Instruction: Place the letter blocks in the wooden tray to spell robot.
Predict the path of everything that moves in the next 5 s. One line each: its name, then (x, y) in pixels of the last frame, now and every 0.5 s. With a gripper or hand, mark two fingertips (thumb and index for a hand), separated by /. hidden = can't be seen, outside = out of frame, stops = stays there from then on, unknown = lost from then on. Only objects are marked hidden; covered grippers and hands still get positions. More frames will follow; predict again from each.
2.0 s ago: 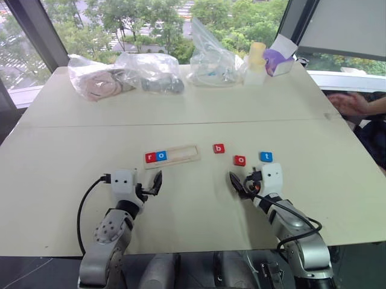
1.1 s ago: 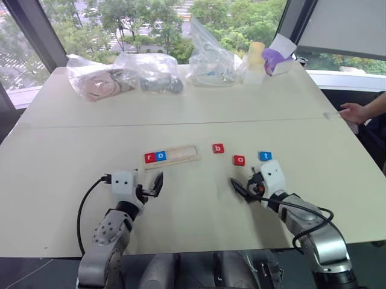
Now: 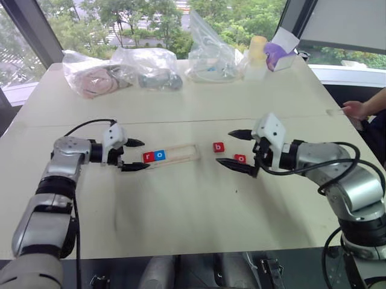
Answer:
wooden tray: (171, 156) (171, 156) (171, 156) (173, 166) (188, 184) (200, 191) (200, 194) stops
red letter r block: (150, 157) (150, 157) (148, 156) (151, 164) (165, 182) (176, 190) (176, 191) (173, 194) stops
blue letter o block: (161, 156) (161, 156) (159, 155) (162, 164) (177, 182) (188, 190) (188, 192) (186, 193) stops
red letter b block: (218, 148) (218, 148) (218, 148) (218, 148) (218, 148) (218, 148) (218, 147) (215, 146) (218, 143) (253, 167) (264, 183)
left gripper: (145, 144)/(151, 165) (150, 148)/(154, 169) (150, 149)/(154, 167) (153, 157)/(154, 177) (168, 173)/(168, 196) (178, 180)/(180, 204) (171, 180)/(174, 206) (136, 177)/(145, 201) (144, 175)/(154, 200) (157, 163)/(166, 189) (166, 161)/(174, 187)
right gripper: (215, 159)/(227, 134) (215, 161)/(228, 135) (216, 162)/(229, 136) (216, 161)/(230, 135) (213, 163)/(227, 137) (209, 160)/(224, 136) (206, 153)/(224, 133) (204, 150)/(224, 135) (214, 146)/(223, 140) (248, 169)/(257, 162) (257, 188)/(266, 174)
human hand on the right: (343, 104)/(341, 109) (340, 104)/(339, 110) (339, 104)/(338, 110) (338, 104)/(336, 109) (339, 105)/(338, 110) (342, 106)/(342, 111) (339, 104)/(338, 110) (334, 103)/(334, 108) stops

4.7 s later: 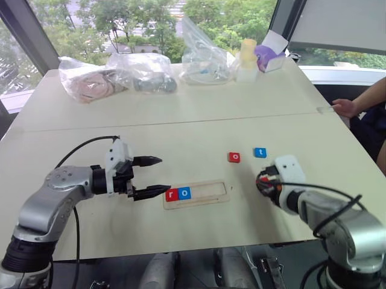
red letter b block: (264, 181) (264, 185) (264, 187) (264, 188) (218, 187) (196, 188) (197, 189) (197, 189) (197, 188) (197, 191) (196, 192)
left gripper: (163, 160)/(171, 187) (167, 161)/(175, 188) (167, 162)/(175, 189) (161, 164)/(169, 190) (161, 169)/(169, 196) (162, 171)/(169, 199) (161, 170)/(169, 199) (162, 168)/(170, 197) stops
right gripper: (258, 184)/(267, 176) (257, 192)/(265, 172) (257, 196)/(262, 172) (260, 196)/(259, 180) (215, 194)/(215, 180) (194, 195)/(193, 181) (196, 196)/(194, 183) (195, 186)/(195, 167) (193, 171)/(196, 146) (191, 179)/(195, 154) (213, 160)/(228, 141)

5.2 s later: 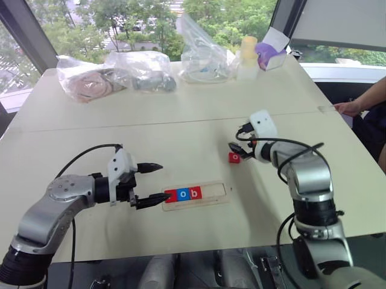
red letter o block: (235, 157) (235, 157) (238, 168) (242, 178) (246, 187) (246, 188) (244, 189) (231, 189) (219, 190) (210, 189) (210, 190)
right gripper: (229, 143)/(251, 130) (226, 155)/(247, 149) (228, 167)/(248, 158) (230, 179)/(249, 167) (230, 191)/(247, 170) (245, 196)/(249, 172) (250, 199)/(245, 173) (234, 198)/(230, 177) (218, 198)/(215, 181) (209, 197)/(206, 181) (208, 202)/(203, 176)

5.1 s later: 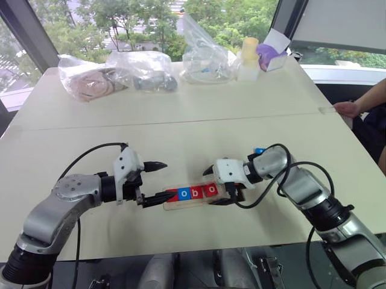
blue letter t block: (261, 153) hidden hidden hidden (261, 153) (259, 152) (255, 164) (252, 183) (253, 185) (255, 185) (242, 184)
left gripper: (168, 165)/(177, 193) (168, 165)/(178, 193) (169, 165)/(178, 192) (169, 164)/(179, 192) (172, 164)/(182, 191) (173, 163)/(183, 191) (173, 163)/(182, 191) (174, 163)/(183, 191) (174, 162)/(184, 188) stops
right gripper: (208, 203)/(203, 175) (210, 199)/(206, 171) (212, 195)/(209, 168) (224, 182)/(222, 155) (244, 155)/(263, 139) (250, 155)/(267, 145) (249, 167)/(260, 160) (243, 185)/(256, 173) (244, 187)/(255, 166) (255, 196)/(253, 169) (244, 190)/(242, 177)

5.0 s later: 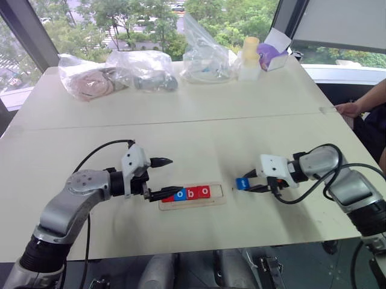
blue letter t block: (242, 184) (220, 188) (216, 190) stops
right gripper: (244, 190)/(242, 177) (222, 194)/(220, 181) (218, 197)/(216, 183) (219, 199)/(216, 183) (215, 202)/(211, 173) (207, 191)/(203, 163) (210, 187)/(207, 159) (216, 178)/(218, 152) (224, 200)/(224, 172) (220, 195)/(221, 167) (224, 199)/(225, 172)

